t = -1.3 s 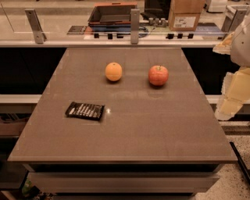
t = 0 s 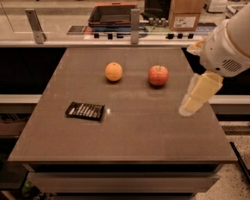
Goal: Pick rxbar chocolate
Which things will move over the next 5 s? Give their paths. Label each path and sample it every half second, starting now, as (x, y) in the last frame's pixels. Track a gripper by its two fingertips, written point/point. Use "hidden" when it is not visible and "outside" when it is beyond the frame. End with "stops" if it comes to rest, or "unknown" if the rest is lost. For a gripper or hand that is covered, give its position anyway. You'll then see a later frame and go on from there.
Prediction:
robot gripper: (182, 113)/(187, 50) (154, 113)/(165, 54) (130, 113)/(145, 57) (116, 113)/(132, 59) (113, 114)/(129, 62) (108, 117)/(125, 69) (102, 122)/(118, 75) (92, 127)/(107, 81) (84, 132)/(100, 85) (80, 133)/(97, 86) (79, 133)/(96, 88)

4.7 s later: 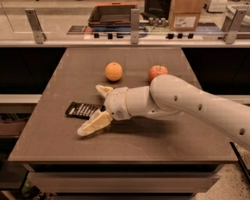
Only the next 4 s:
black rxbar chocolate bar: (85, 111) (85, 111) (85, 111) (85, 111) (84, 111) (83, 110) (85, 102) (90, 90) (94, 80)
robot gripper: (79, 133)/(96, 87) (78, 130)/(94, 91) (76, 120)/(86, 98) (77, 116)/(84, 101) (76, 114)/(82, 102) (75, 114)/(81, 100) (77, 106)/(83, 93) (82, 95)/(88, 81) (86, 84)/(92, 70)

